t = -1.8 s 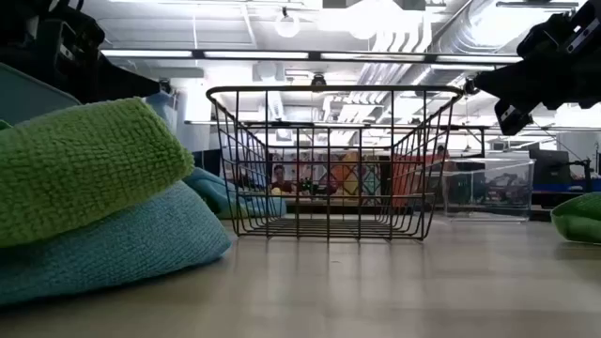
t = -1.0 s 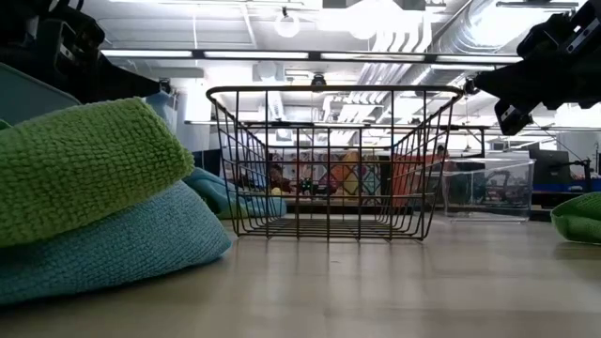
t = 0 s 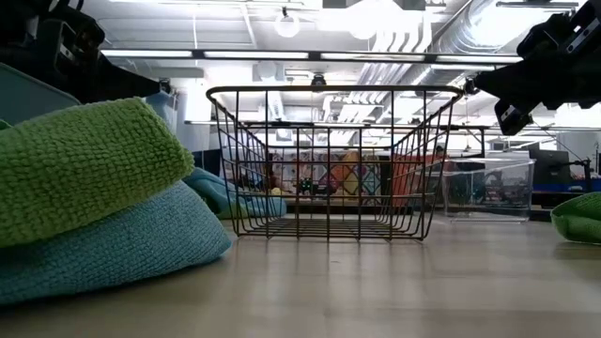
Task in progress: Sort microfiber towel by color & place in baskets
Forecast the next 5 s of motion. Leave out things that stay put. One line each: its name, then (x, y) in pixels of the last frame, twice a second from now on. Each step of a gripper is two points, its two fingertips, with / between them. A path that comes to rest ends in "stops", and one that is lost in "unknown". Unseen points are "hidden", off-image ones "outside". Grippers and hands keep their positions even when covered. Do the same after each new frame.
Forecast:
green microfiber towel: (580, 218) (580, 218) (580, 218) (580, 218) (580, 218) (580, 218) (580, 218) (580, 218) (586, 216) (569, 151) (511, 53)
robot's right gripper: (476, 82)/(476, 82) (476, 82)/(476, 82) (476, 82)/(476, 82) (476, 82)/(476, 82) outside outside outside outside outside outside outside

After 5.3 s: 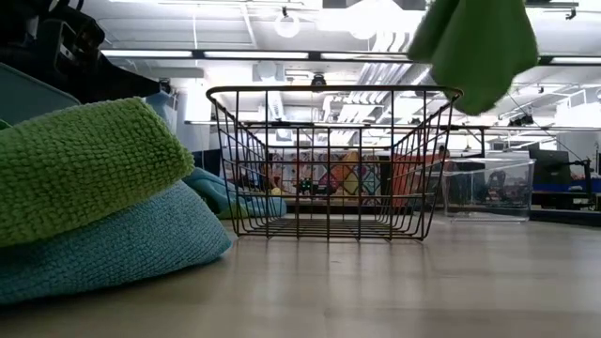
green microfiber towel: (477, 47) (445, 92) (485, 128) (460, 165) (466, 182) (471, 192) (474, 195) stops
robot's right gripper: outside (443, 41)/(443, 41) (464, 76)/(464, 76) (446, 113)/(446, 113) (453, 151)/(453, 151) (454, 177)/(454, 177) (464, 204)/(464, 204) (458, 189)/(458, 189) (434, 135)/(435, 139) (436, 57)/(435, 80) outside

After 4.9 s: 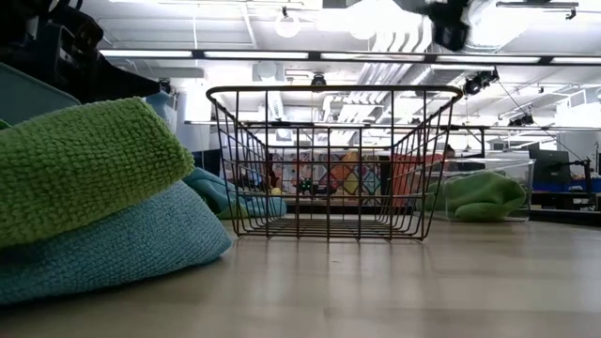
green microfiber towel: (86, 169) (86, 169) (86, 169) (86, 169) (86, 169) (86, 169) (85, 172) (86, 128) (151, 60) (251, 40) (300, 41)
blue microfiber towel: (107, 235) (107, 235) (107, 235) (107, 235) (107, 235) (107, 235) (107, 235) (107, 229) (107, 223) stops
robot's left gripper: (160, 88)/(160, 88) (160, 86)/(160, 86) (162, 54)/(162, 54) outside outside (91, 86)/(1, 42) (70, 164)/outside (56, 152)/(44, 149) outside outside outside
robot's right gripper: outside/(406, 10) outside outside outside outside outside outside outside outside outside outside

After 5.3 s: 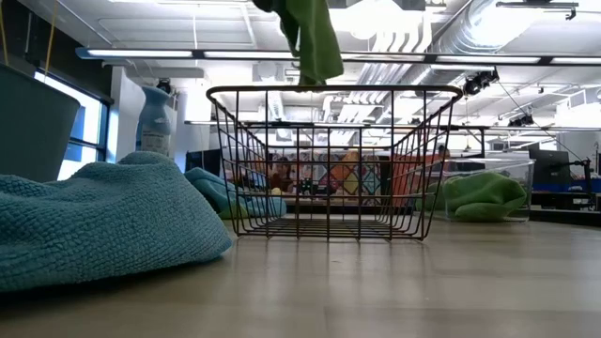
green microfiber towel: (310, 39) (334, 42) (320, 43) (313, 42) (348, 50) (421, 84) (455, 133) (466, 175) (471, 188) stops
robot's left gripper: outside outside outside outside outside outside (249, 1)/outside outside outside outside outside
robot's right gripper: outside outside outside outside outside (416, 41)/(416, 42) (434, 96)/(434, 96) (445, 164)/(445, 164) (453, 197)/(453, 197) (448, 187)/(460, 188) (427, 136)/(443, 138)

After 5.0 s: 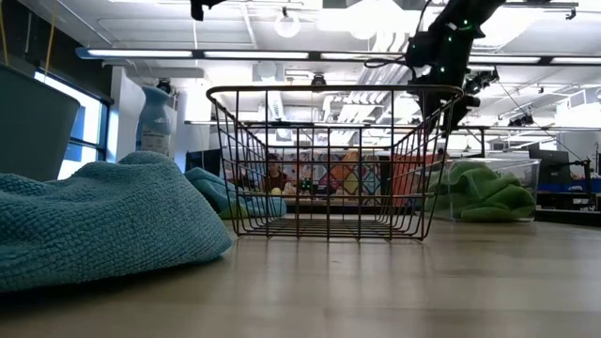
robot's left gripper: outside outside outside outside outside (248, 16)/outside (251, 4)/outside outside (148, 5)/outside (182, 102)/(124, 49) (156, 176)/(66, 174)
robot's right gripper: (427, 136)/(443, 138) (466, 161)/(467, 161) (461, 195)/(462, 195) (460, 193)/(460, 193) (431, 125)/(431, 125) (419, 47)/(419, 48) outside outside outside outside outside

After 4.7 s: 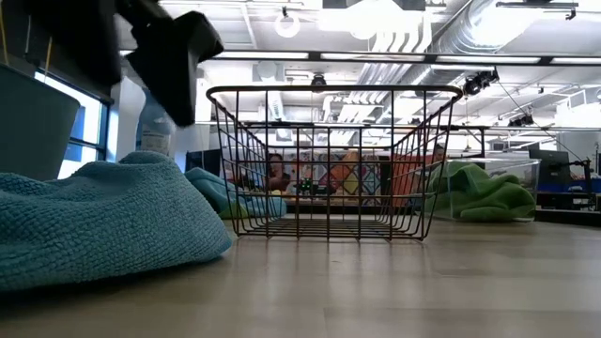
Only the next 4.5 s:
blue microfiber towel: (107, 223) (109, 232) (96, 199) (62, 114) (29, 28) (23, 36) hidden hidden hidden hidden
robot's left gripper: (181, 125)/(113, 91) (157, 216)/(69, 234) (113, 192)/(102, 191) outside outside outside outside outside outside outside
robot's right gripper: outside outside outside outside outside outside/(385, 11) stops

